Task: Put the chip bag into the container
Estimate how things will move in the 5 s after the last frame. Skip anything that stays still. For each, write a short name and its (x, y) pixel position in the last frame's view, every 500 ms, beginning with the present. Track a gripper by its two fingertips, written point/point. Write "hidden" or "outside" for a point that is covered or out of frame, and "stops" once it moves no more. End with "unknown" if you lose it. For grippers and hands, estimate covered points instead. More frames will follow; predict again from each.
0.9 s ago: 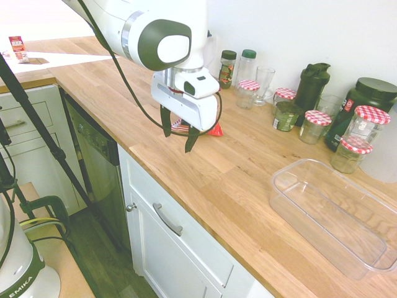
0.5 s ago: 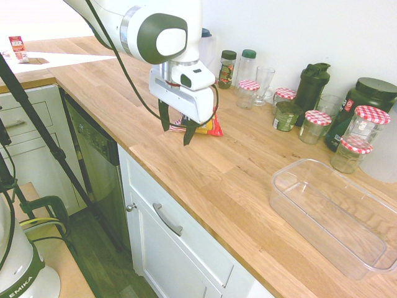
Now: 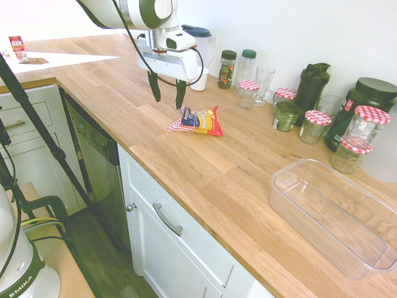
chip bag: (198, 121) (198, 121) (198, 121) (198, 121) (198, 118) (198, 114) (200, 108) (221, 93) (266, 123) (311, 154) (344, 179)
gripper: (179, 107)/(160, 100) (190, 102)/(170, 99) (199, 104)/(180, 104) (201, 111)/(184, 110) (200, 113)/(191, 113) (197, 109)/(195, 109) (197, 95)/(197, 95) (224, 74)/(224, 74) (290, 94)/(290, 94) (327, 142)/(327, 142) (346, 160)/(346, 160)

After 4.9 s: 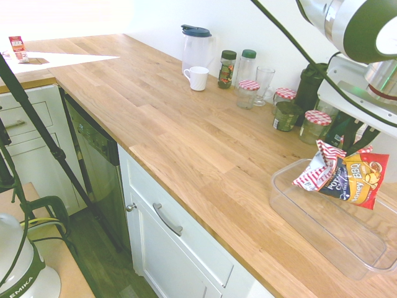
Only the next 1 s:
chip bag: (344, 176) (345, 188) (347, 199)
gripper: (345, 155)/(345, 155) (350, 170)/(350, 170) (349, 181)/(349, 181)

